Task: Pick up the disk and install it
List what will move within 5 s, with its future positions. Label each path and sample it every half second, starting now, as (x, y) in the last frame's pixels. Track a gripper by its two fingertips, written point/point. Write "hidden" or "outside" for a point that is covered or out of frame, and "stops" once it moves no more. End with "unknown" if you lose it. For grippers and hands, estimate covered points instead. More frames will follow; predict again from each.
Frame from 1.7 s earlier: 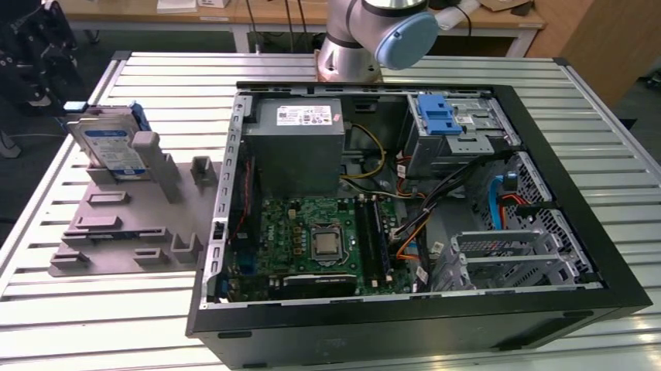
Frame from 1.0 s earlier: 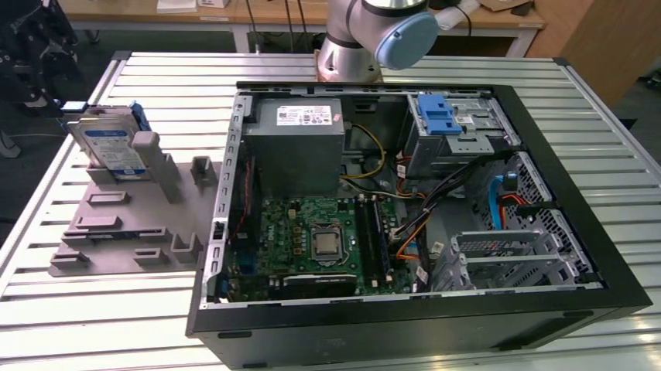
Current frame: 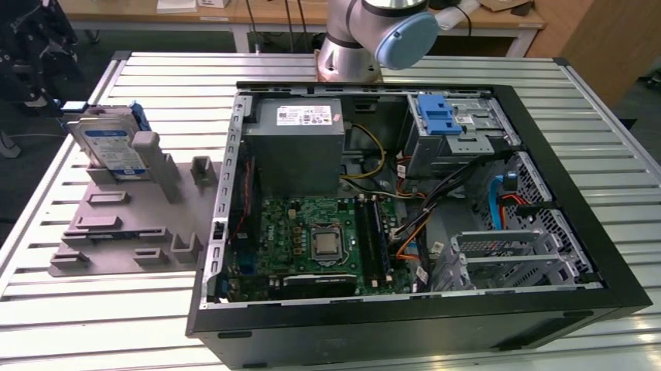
gripper: (79, 85)/(58, 117) (78, 86)/(59, 117) (78, 89)/(61, 116) (78, 90)/(62, 115) (77, 92)/(63, 114) (76, 94)/(65, 112) (75, 97)/(66, 110) (73, 101)/(69, 106) stops

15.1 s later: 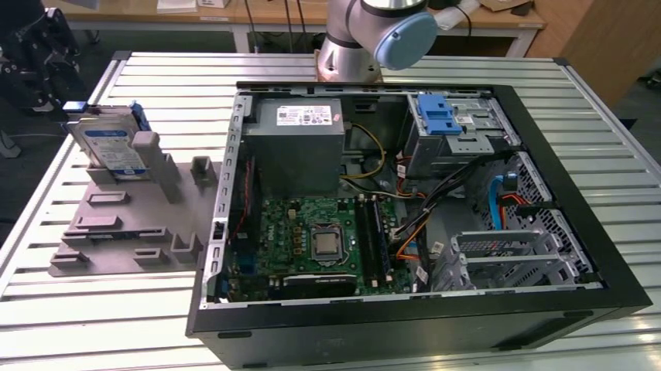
gripper: (80, 94)/(63, 122) (81, 95)/(64, 123) (85, 102)/(69, 130) (88, 106)/(72, 134) (91, 110)/(75, 138) (91, 111)/(75, 138) (91, 111)/(75, 139) (91, 112)/(76, 139) stops

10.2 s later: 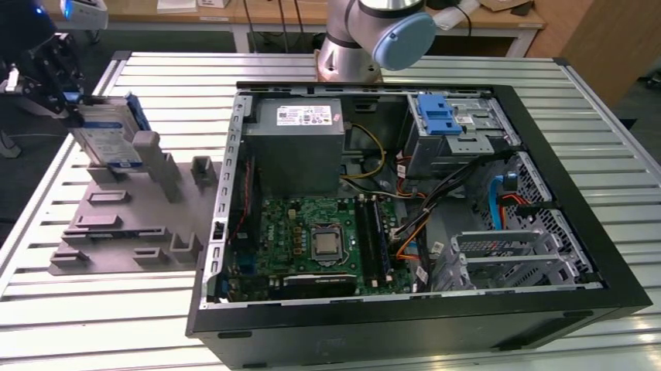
hard disk in blue caddy: (104, 135) (100, 125) (95, 116) (90, 106) (86, 97) (78, 83) (70, 69) (61, 54) (52, 38) (46, 25) (47, 24)
gripper: (85, 116)/(77, 128) (80, 109)/(72, 121) (74, 100)/(66, 112) (68, 90)/(59, 102) (59, 77)/(50, 89) (49, 61)/(39, 73) (39, 45)/(28, 57) (27, 27)/(15, 39) (14, 7)/(1, 19) outside outside

